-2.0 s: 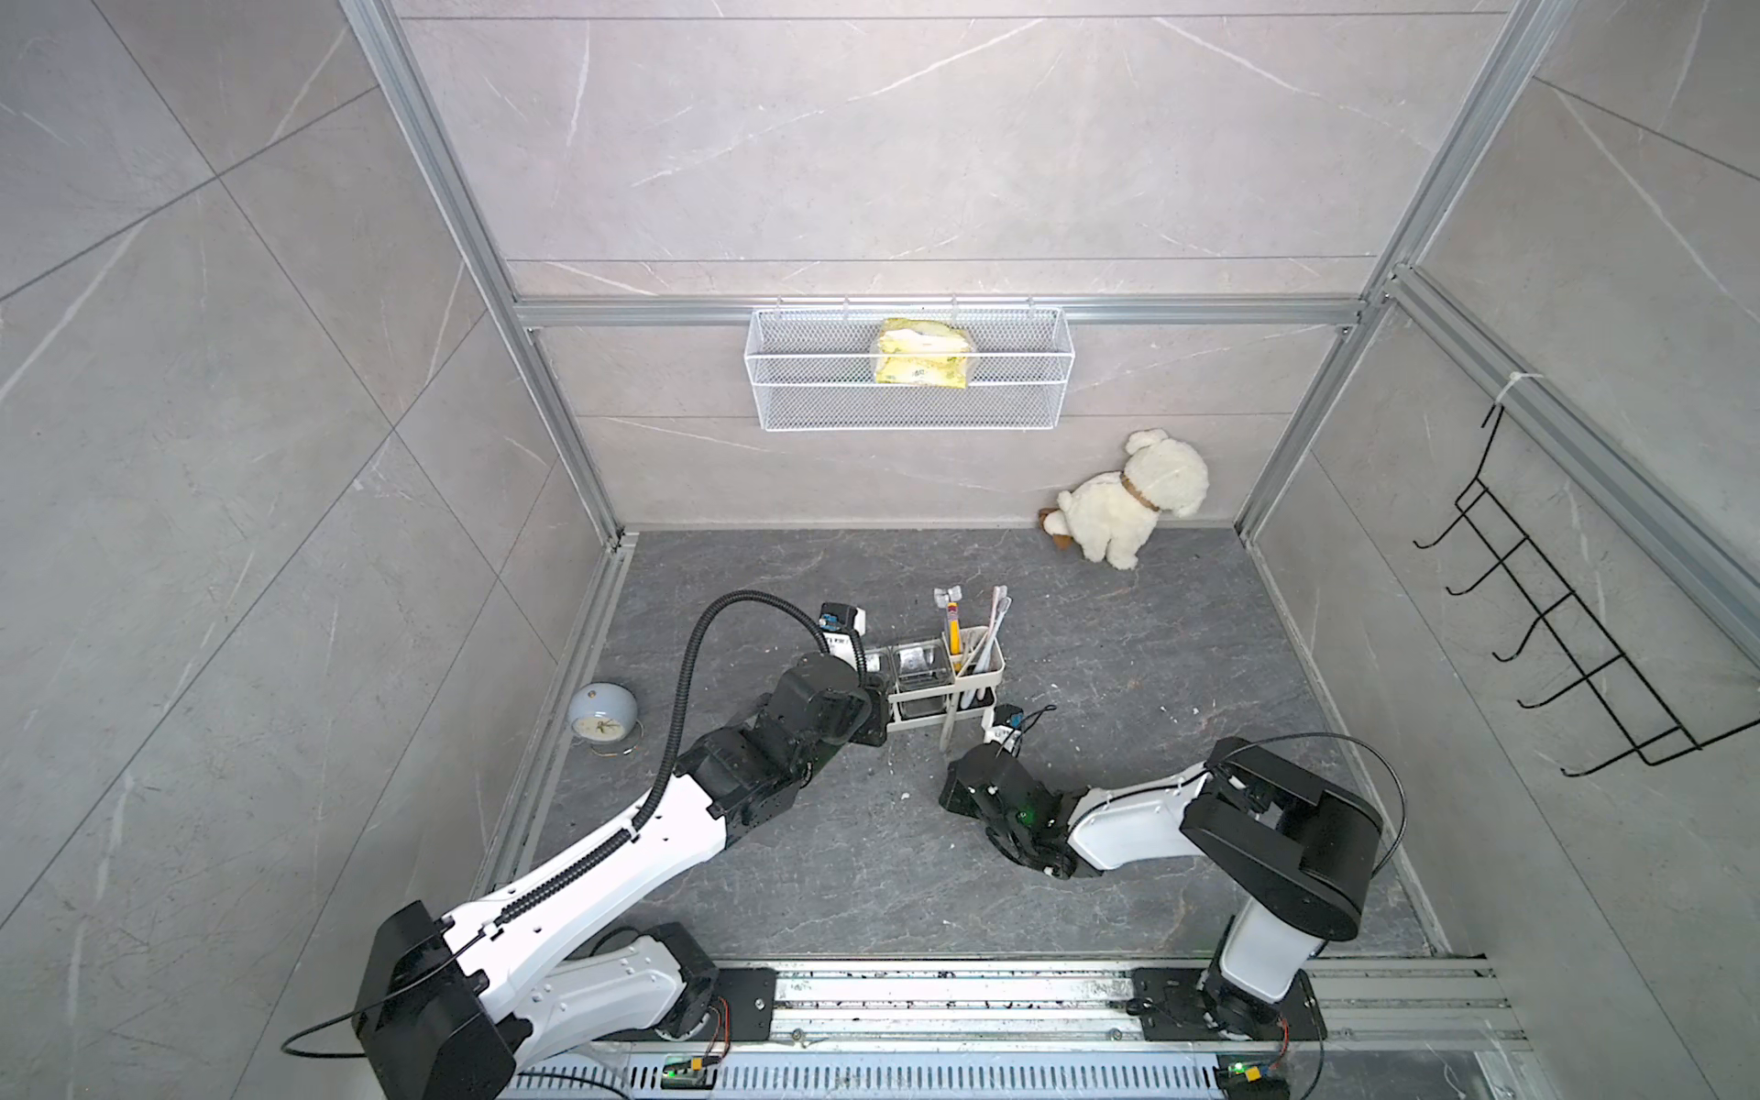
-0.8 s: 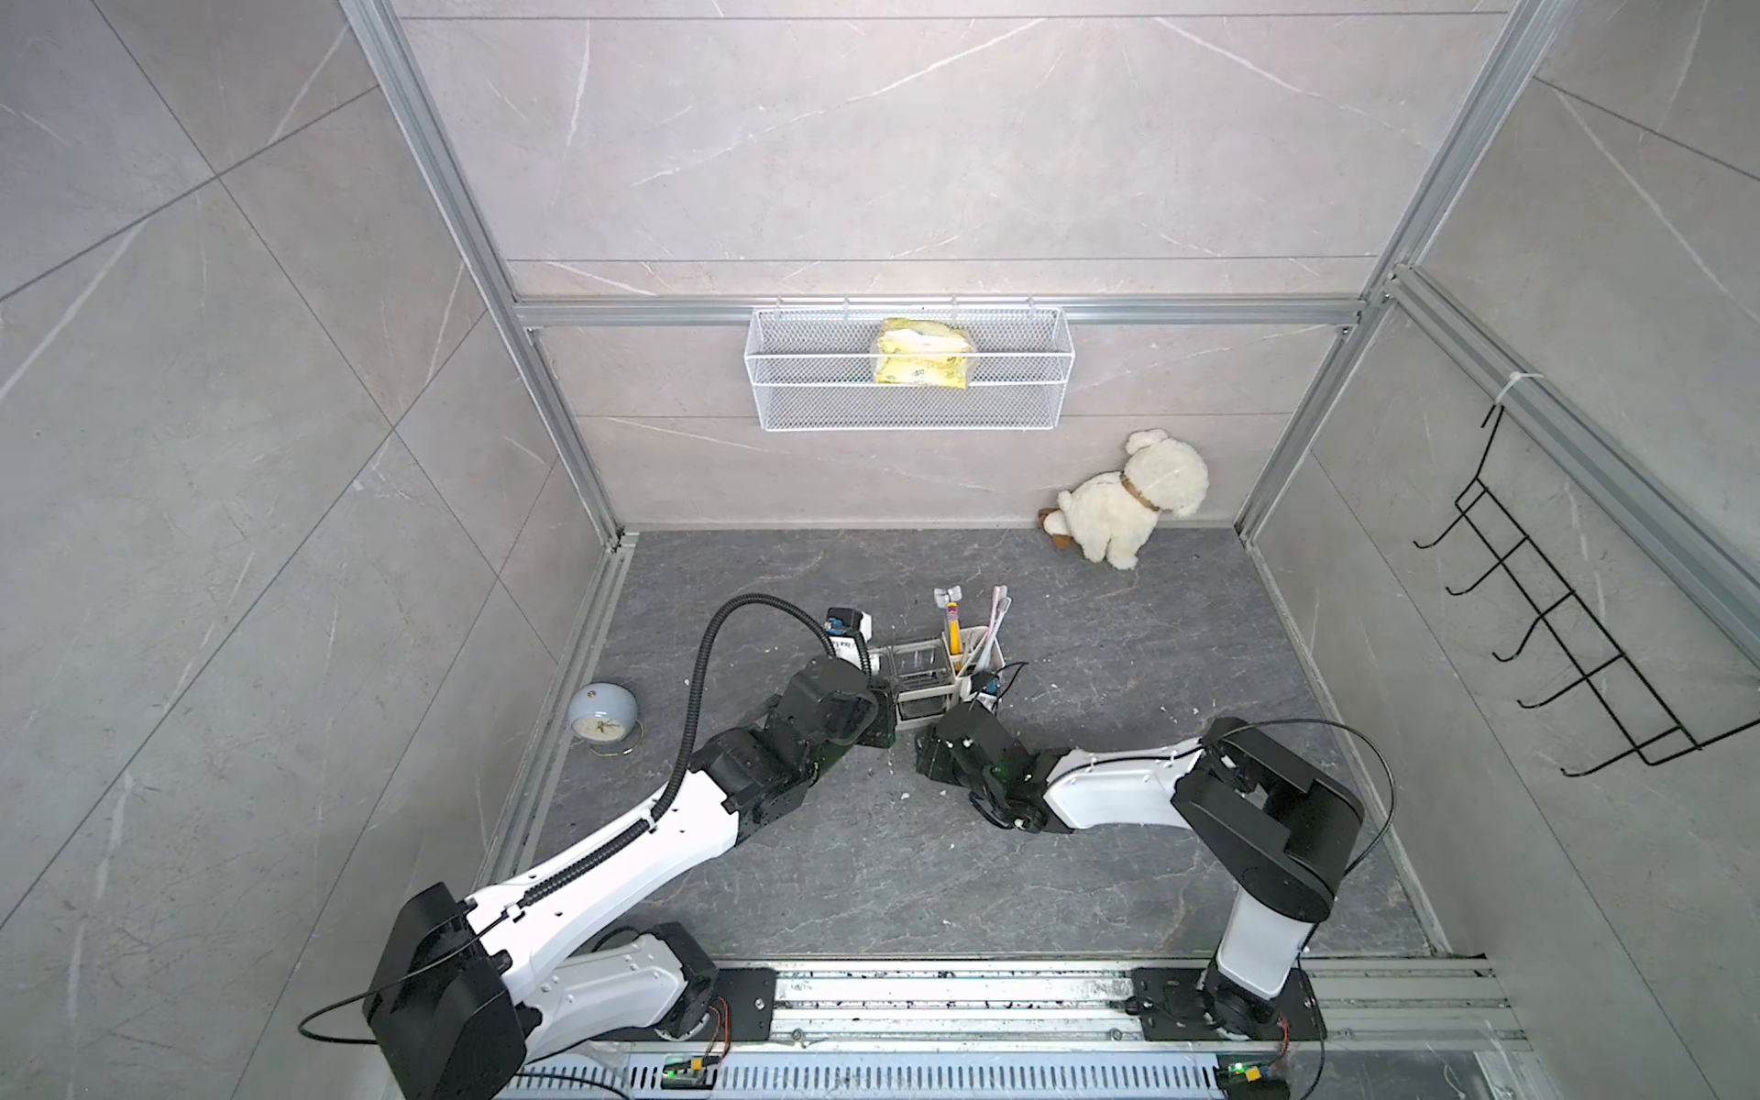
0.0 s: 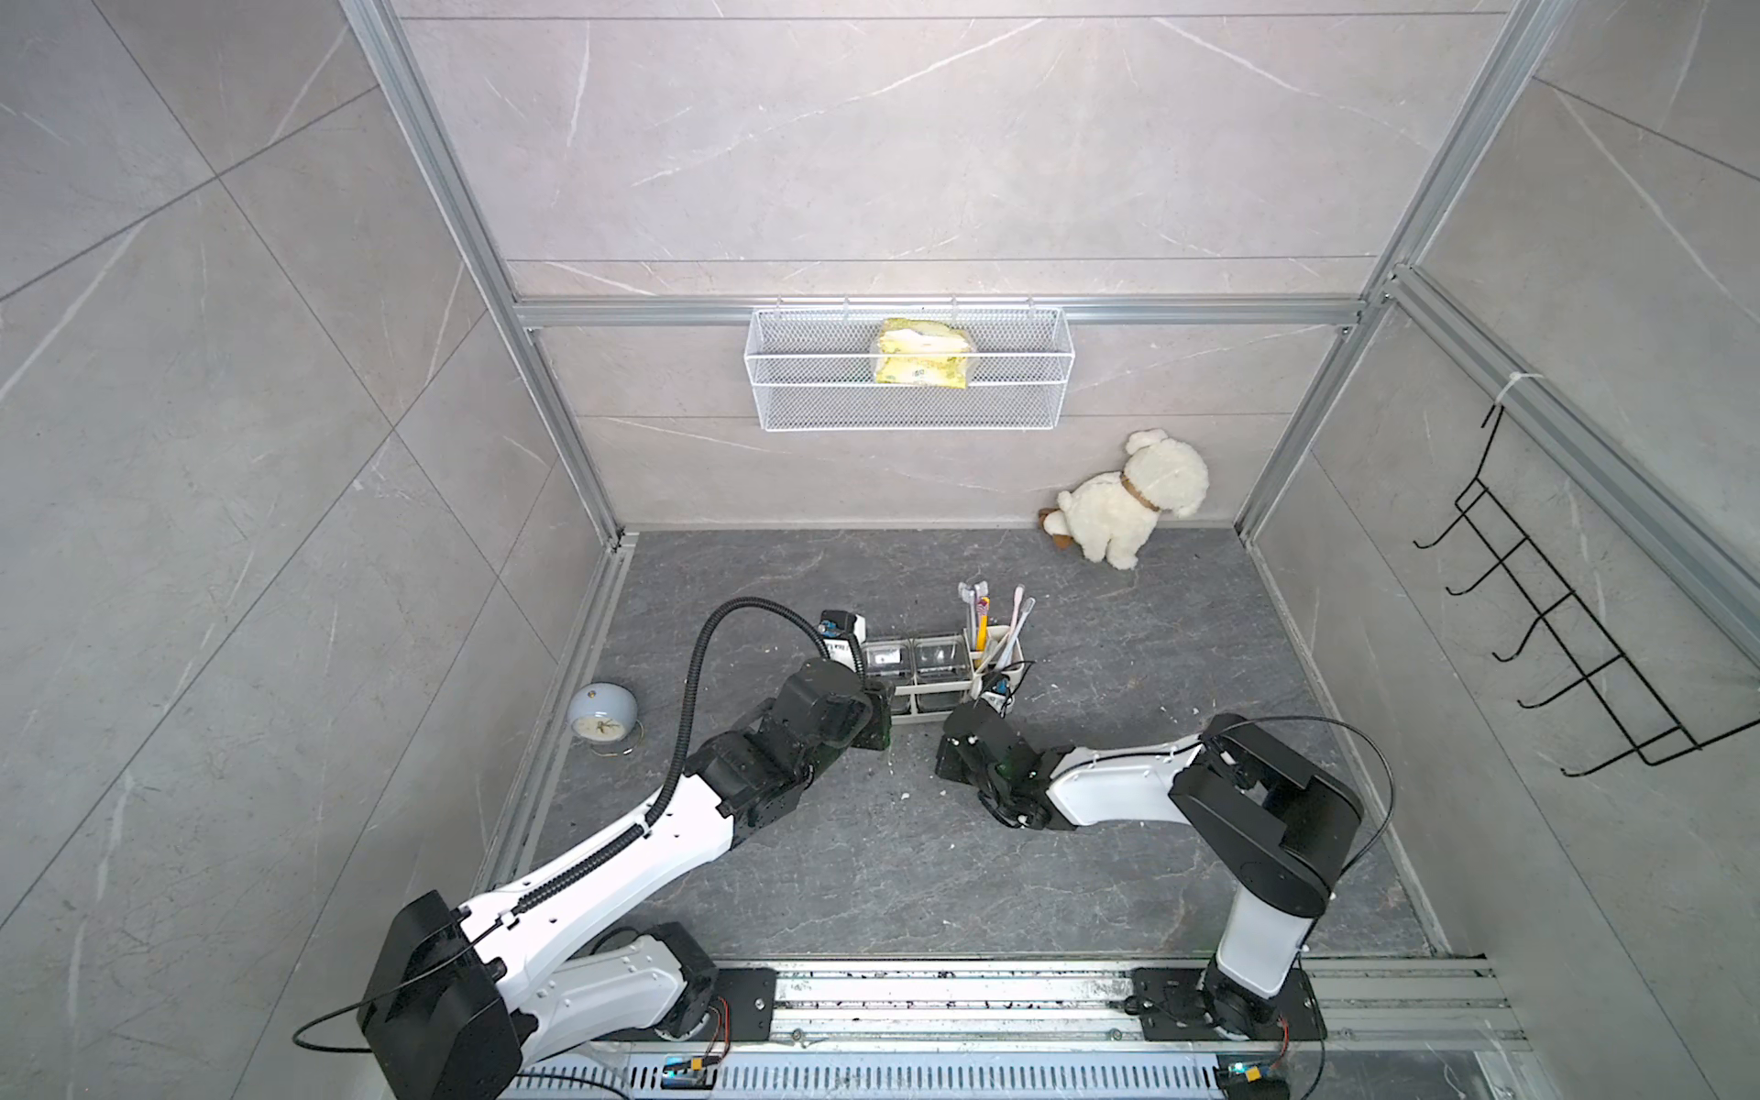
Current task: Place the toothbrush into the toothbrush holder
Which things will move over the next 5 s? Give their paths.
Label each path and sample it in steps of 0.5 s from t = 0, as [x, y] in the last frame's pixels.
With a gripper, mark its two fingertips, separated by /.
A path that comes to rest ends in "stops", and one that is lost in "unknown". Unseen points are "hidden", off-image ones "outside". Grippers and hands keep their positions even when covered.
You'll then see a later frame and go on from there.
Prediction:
cream toothbrush holder: [941, 674] [943, 687] [935, 709] [941, 720] [941, 720] [942, 720] [949, 720] [951, 725] stops
beige toothbrush: [973, 685] [976, 698] [976, 718] [976, 742] [976, 756] [978, 748] [985, 743] [989, 751] [992, 762] [994, 771] [995, 781]
robot's left gripper: [864, 682]/[891, 685] [869, 684]/[896, 687] [873, 687]/[900, 689] [878, 688]/[905, 690] [879, 689]/[906, 692] [878, 715]/[915, 722] stops
robot's right gripper: [944, 741]/[953, 743] [952, 767]/[962, 768] [961, 788]/[971, 788] [966, 806]/[990, 802] [975, 809]/[1013, 805] [959, 791]/[993, 794] [963, 783]/[973, 784] [971, 794]/[980, 793] [981, 810]/[990, 808] [994, 831]/[1017, 824] [984, 812]/[1017, 804]

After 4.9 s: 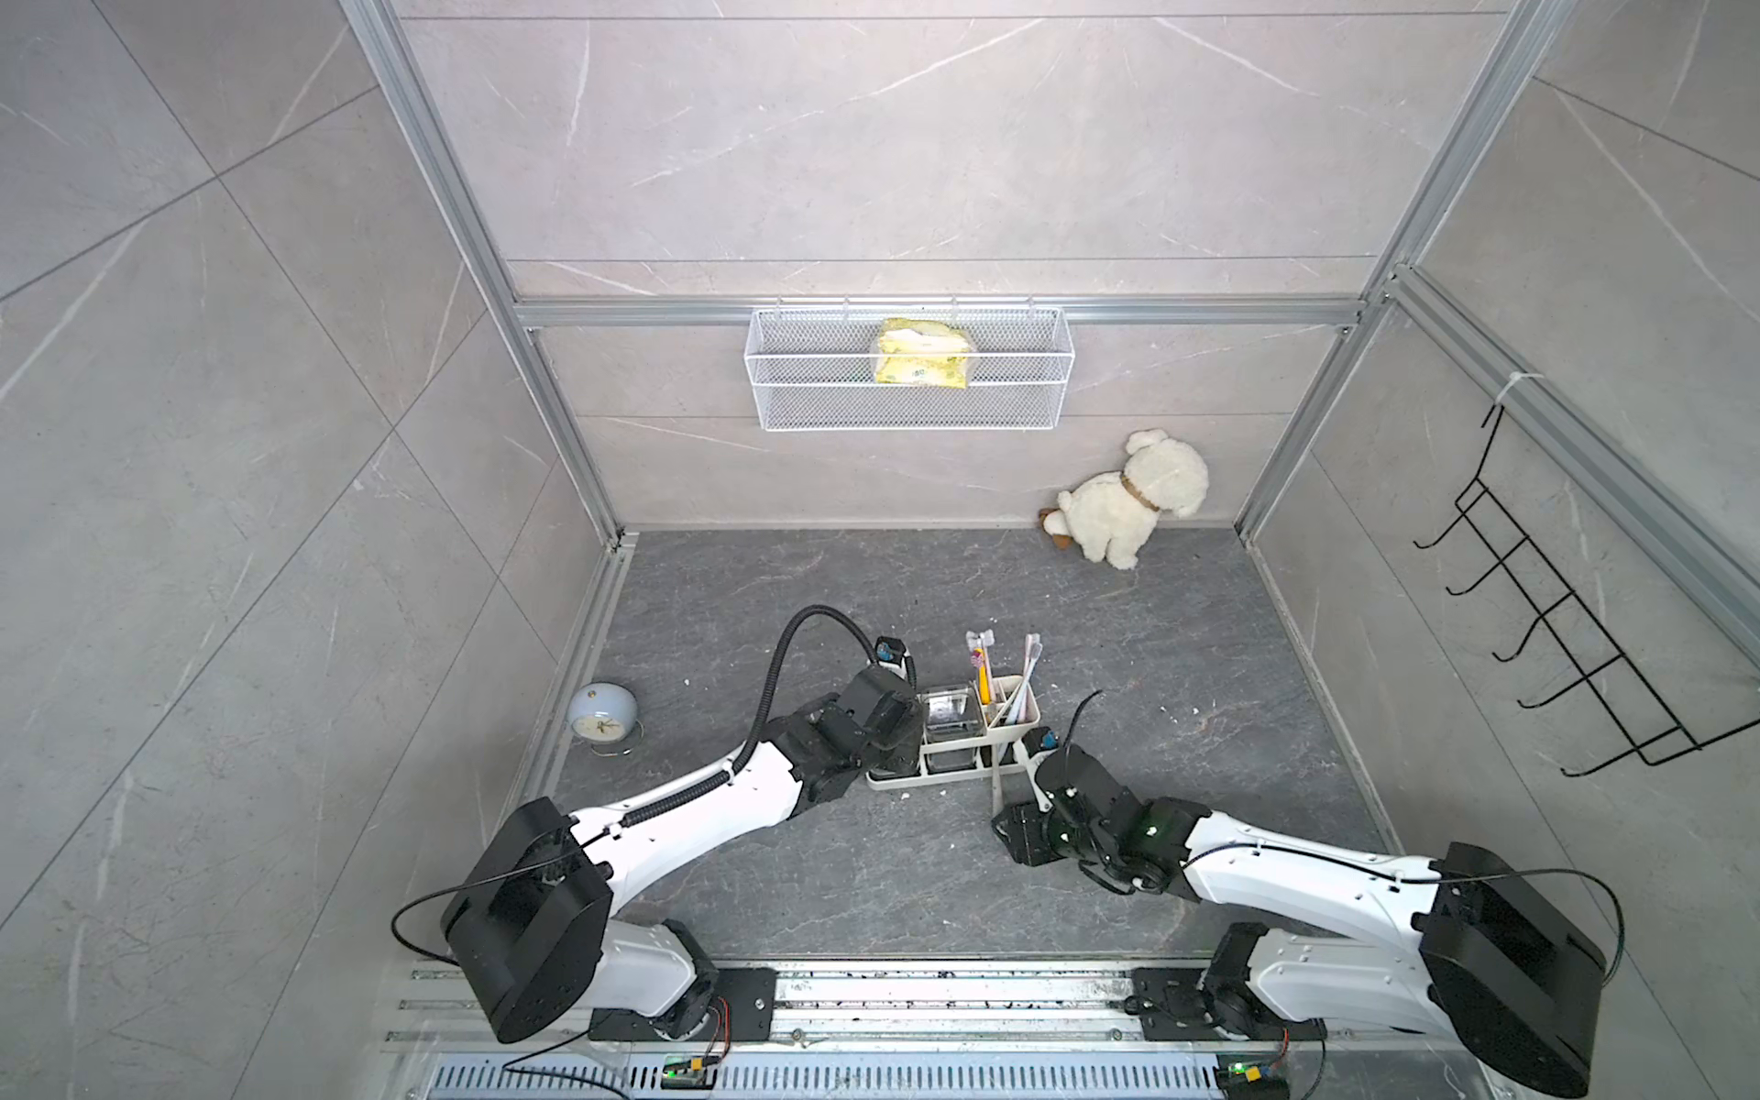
cream toothbrush holder: [954, 734] [955, 741] [957, 751] [957, 759] [967, 764] [982, 769] stops
beige toothbrush: [995, 778] [995, 791] [997, 805] [1001, 819] [1010, 815] [1025, 799] [1029, 792] [1031, 789] [1028, 778] stops
robot's left gripper: [884, 722]/[920, 731] [886, 730]/[923, 740] [883, 730]/[917, 740] [882, 732]/[917, 743] [900, 725]/[939, 737] [925, 737]/[963, 751] [935, 732]/[973, 747] [942, 726]/[980, 740] stops
robot's right gripper: [993, 825]/[1024, 817] [981, 788]/[993, 786] [987, 804]/[994, 803] [991, 821]/[998, 818] [1004, 818]/[1011, 816] [1012, 803]/[1021, 800] [1011, 800]/[1046, 791] [1044, 862]/[1072, 860] [1033, 835]/[1040, 835] [1040, 816]/[1044, 816] [1028, 819]/[1053, 817]

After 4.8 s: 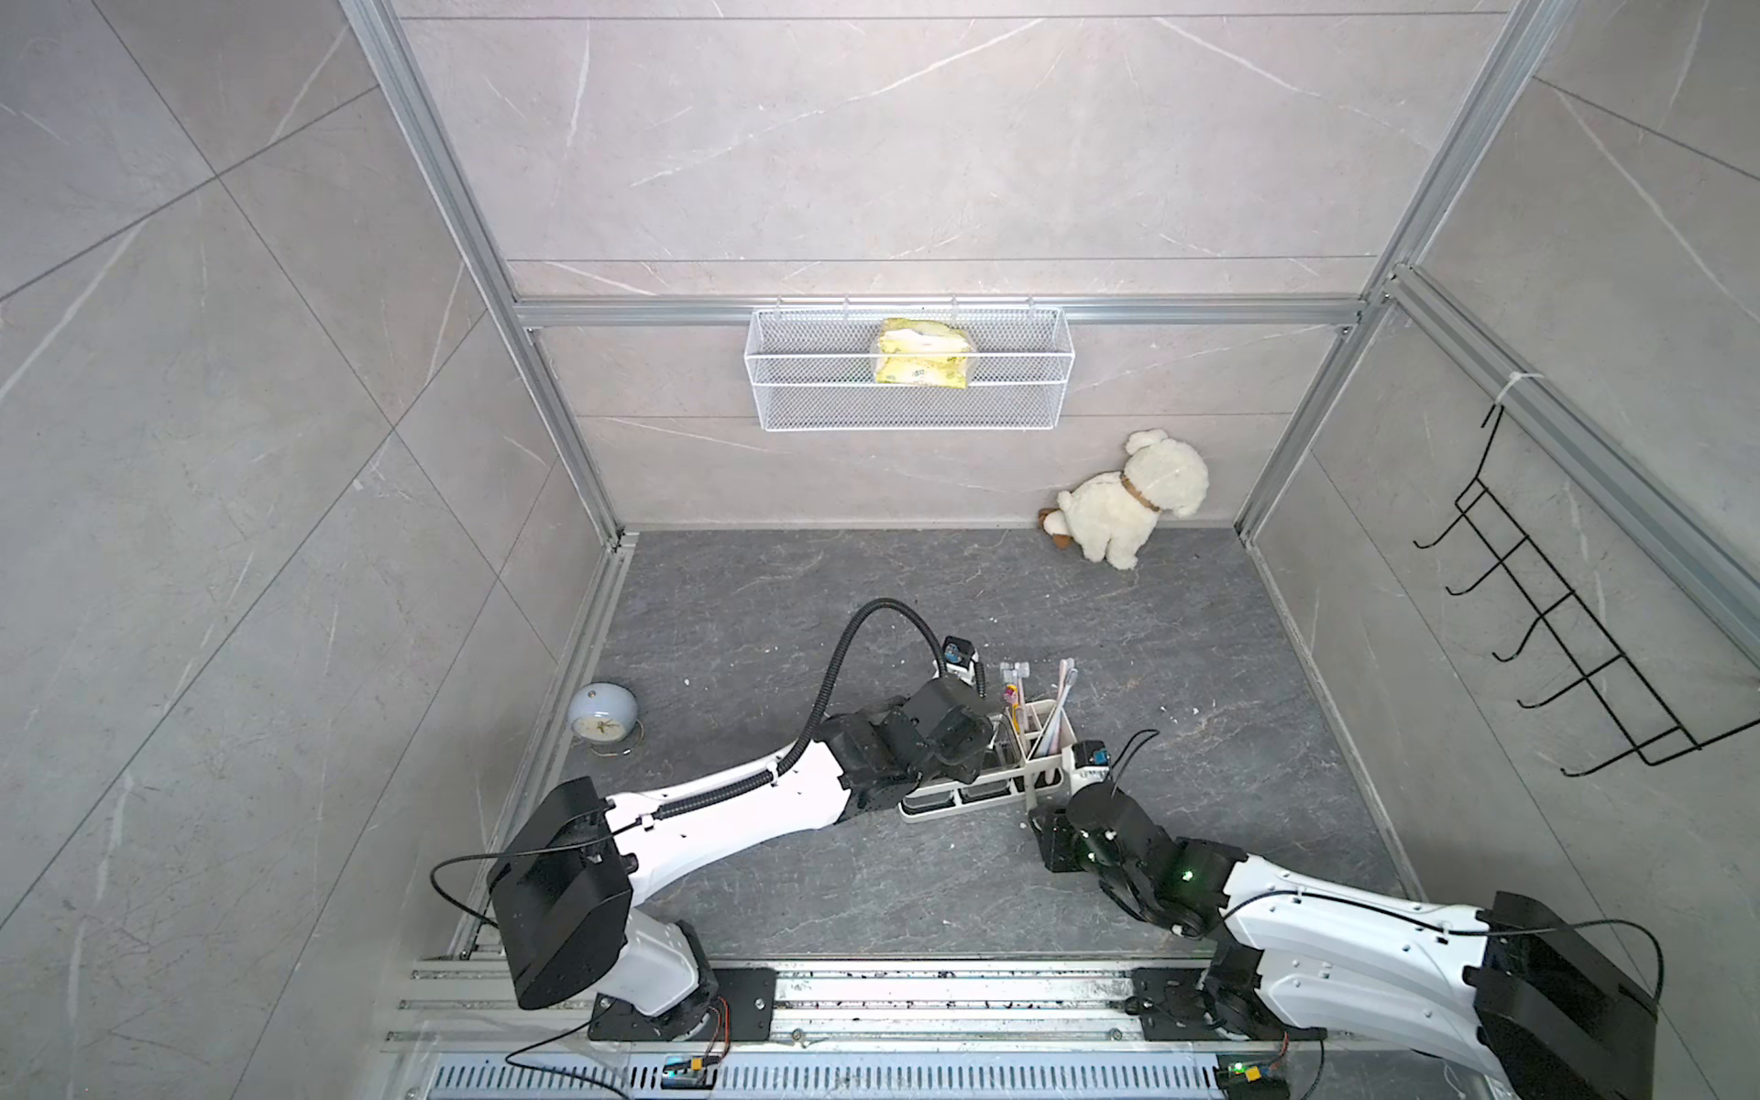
robot's left gripper: [943, 719]/[982, 732] [945, 722]/[983, 735] [945, 722]/[983, 735] [945, 722]/[983, 735] [959, 695]/[999, 709] [974, 664]/[1027, 683] [989, 668]/[1037, 685] [1004, 669]/[1030, 678] [1017, 671]/[1026, 674] [1024, 669]/[1030, 671] [1046, 669]/[1051, 672]
robot's right gripper: [1029, 815]/[1051, 814] [1030, 838]/[1055, 834] [1025, 821]/[1040, 819] [1025, 809]/[1031, 808] [1021, 798]/[1026, 796] [1019, 788]/[1024, 786] [1016, 781]/[1021, 779] [1013, 778]/[1019, 776] [1005, 781]/[1027, 773] [1007, 788]/[1045, 775] [1034, 816]/[1079, 807]

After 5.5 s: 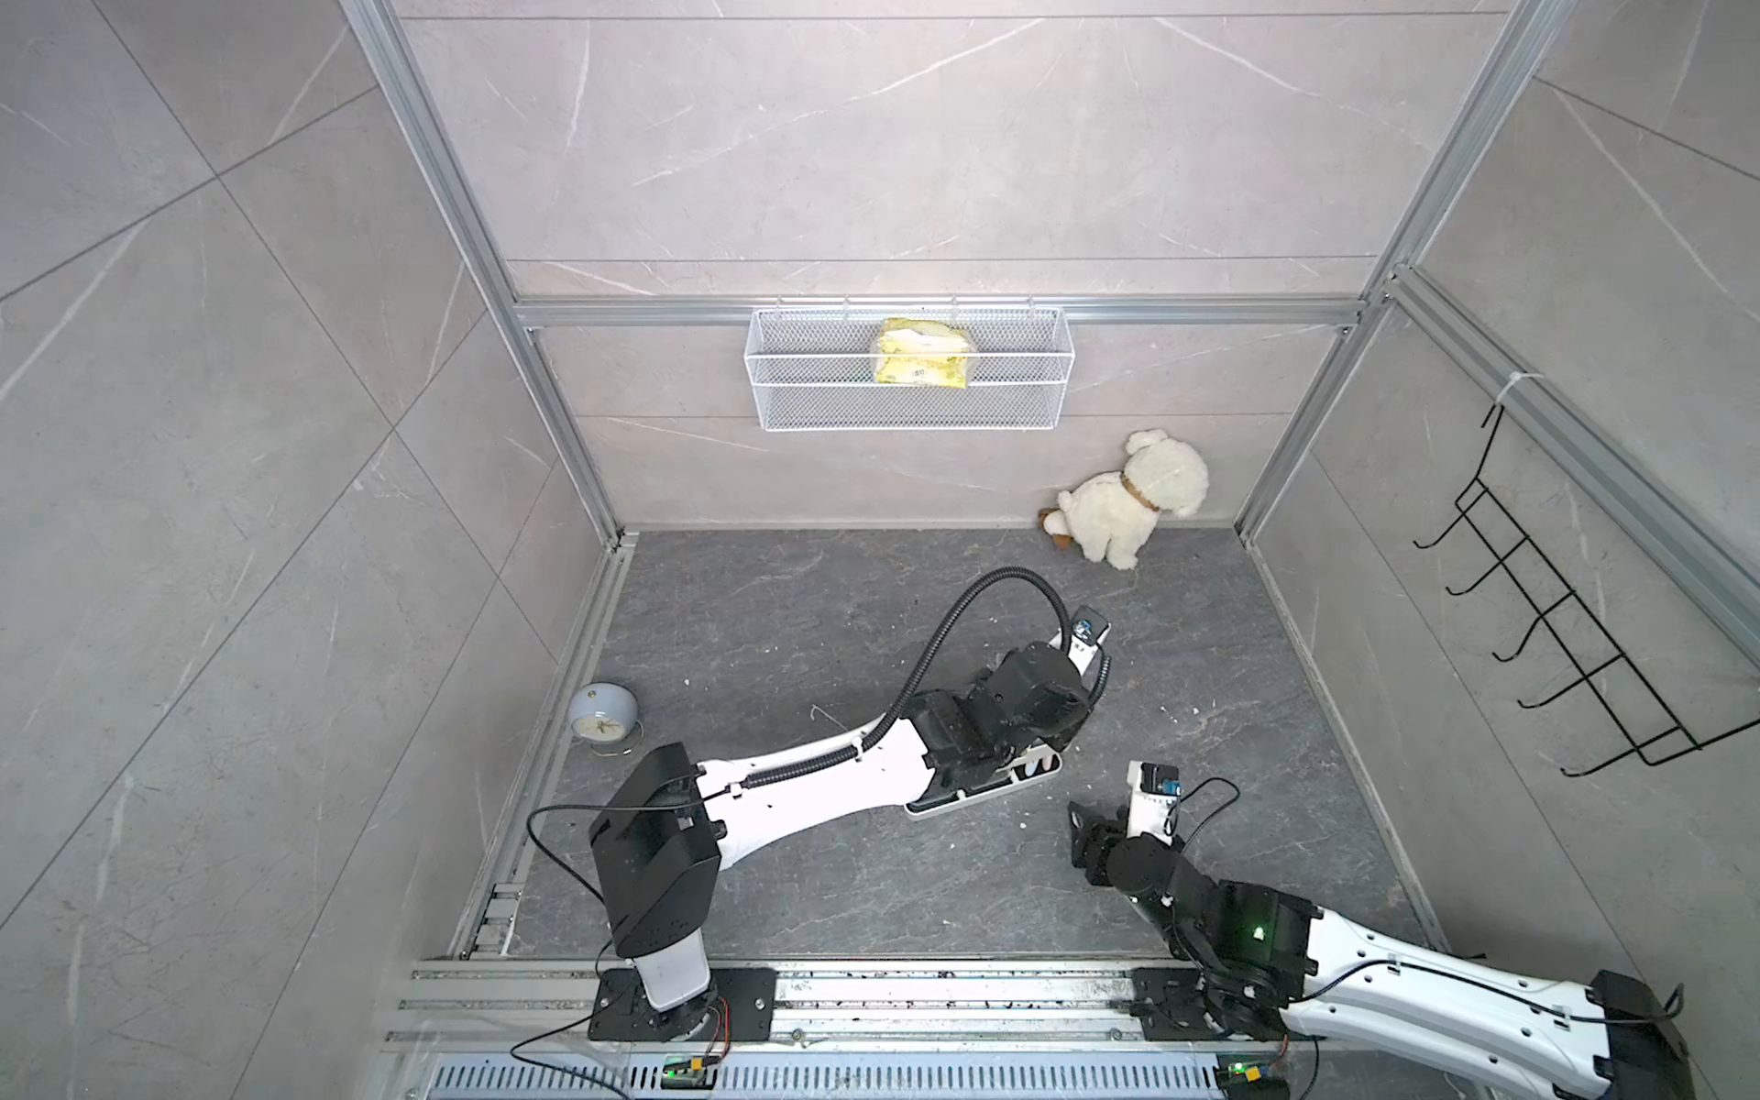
robot's left gripper: [1070, 672]/[1075, 676] [1053, 695]/[1057, 698] [1035, 684]/[1060, 701] [1005, 656]/[1077, 697] [849, 621]/[928, 631] [704, 661]/[772, 664] [697, 704]/[763, 714] [673, 698]/[739, 696] stops
robot's right gripper: [1070, 807]/[1117, 809] [1073, 812]/[1120, 814] [1074, 810]/[1121, 813] [1088, 791]/[1138, 797] [1120, 712]/[1181, 727] [1141, 648]/[1191, 666] [1120, 650]/[1177, 657] [1105, 697]/[1169, 695] [1115, 671]/[1183, 672] stops

